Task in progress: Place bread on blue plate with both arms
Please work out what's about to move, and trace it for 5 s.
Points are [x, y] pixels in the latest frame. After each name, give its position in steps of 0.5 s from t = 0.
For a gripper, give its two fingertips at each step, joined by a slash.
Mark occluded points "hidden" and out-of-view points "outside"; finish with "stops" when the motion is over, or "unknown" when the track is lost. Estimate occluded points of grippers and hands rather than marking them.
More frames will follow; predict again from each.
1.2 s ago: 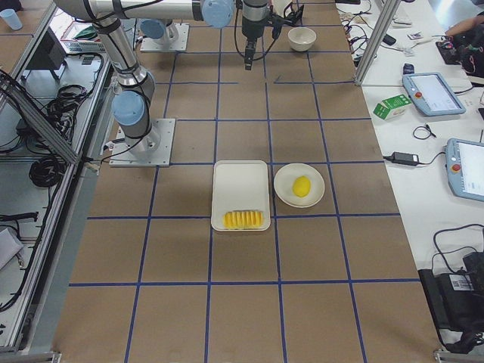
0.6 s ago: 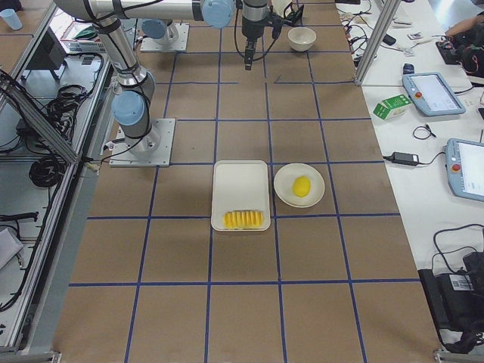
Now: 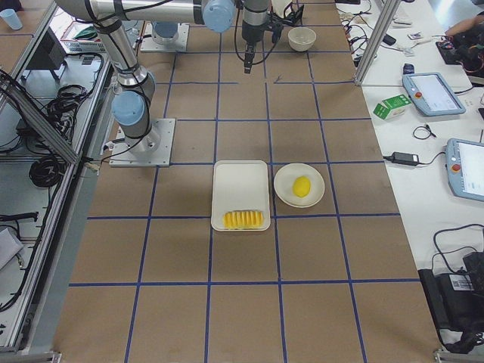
ridged yellow bread: [243, 219] [243, 219] [243, 219] [243, 219] [243, 219] [243, 219] [242, 217] [243, 208] [246, 185] [250, 161] [255, 136]
robot's right gripper: [250, 58]/[247, 73] [254, 77]/[250, 93] [253, 120]/[249, 138] [250, 171]/[249, 191] [247, 204]/[246, 225] [245, 209]/[244, 230] [244, 216]/[243, 223] [243, 208]/[243, 210] [250, 174]/[249, 176] [251, 162]/[251, 163] [261, 135]/[261, 137]

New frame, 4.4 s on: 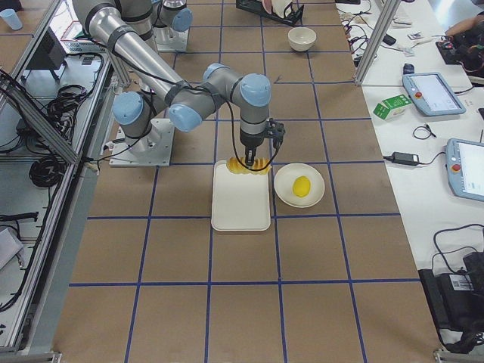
ridged yellow bread: [249, 166] [254, 141] [260, 116] [264, 95] [265, 87] [265, 79] [265, 73] [265, 74] [264, 77] stops
blue plate: hidden hidden hidden [254, 60] [255, 68] [256, 75] [257, 81] stops
robot's left gripper: outside outside [253, 17]/[253, 17] [252, 51]/[252, 51] [254, 63]/[254, 63] [259, 64]/[259, 66] [260, 45]/[261, 51] [263, 11]/[263, 19] outside outside outside
robot's right gripper: [250, 164]/[250, 165] [259, 142]/[259, 143] [265, 110]/[265, 111] [265, 90]/[265, 92] [265, 80]/[265, 81] [267, 72]/[266, 73] [265, 70]/[265, 71] [265, 72]/[265, 73] [263, 75]/[263, 76] [262, 77]/[262, 78] [262, 72]/[262, 80]

